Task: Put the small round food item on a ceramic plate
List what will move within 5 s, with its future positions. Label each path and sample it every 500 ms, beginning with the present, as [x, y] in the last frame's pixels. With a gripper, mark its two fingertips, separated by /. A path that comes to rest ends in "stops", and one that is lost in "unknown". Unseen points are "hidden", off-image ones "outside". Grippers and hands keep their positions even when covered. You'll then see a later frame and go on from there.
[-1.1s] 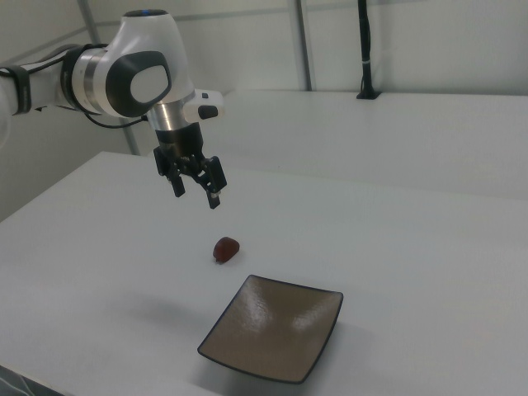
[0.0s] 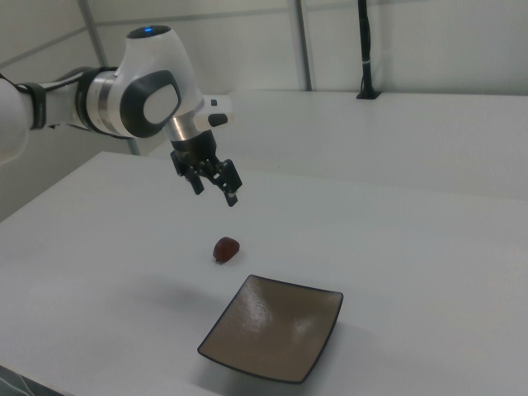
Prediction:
small dark red round food item: [226, 250] [226, 250] [226, 250] [223, 248] [216, 244] [209, 241] [221, 259] [241, 289] [262, 313] [275, 327] [277, 327]
gripper: [232, 204]/[201, 193] [252, 210]/[225, 196] [242, 236]/[217, 222] [237, 256]/[214, 244] [230, 249]/[224, 246] [212, 240]/[204, 237] [228, 263]/[217, 262] [250, 299]/[239, 297] [267, 308]/[254, 305] [278, 307]/[243, 300] [279, 286]/[245, 279]

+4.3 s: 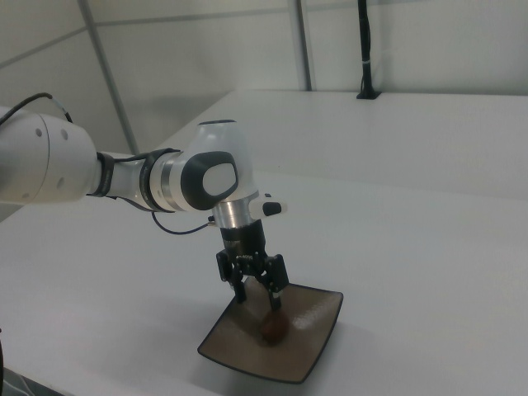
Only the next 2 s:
gripper: [276, 308]/[245, 302] [281, 295]/[246, 289] [262, 259]/[230, 247] [224, 226]/[194, 216] [214, 212]/[183, 203]

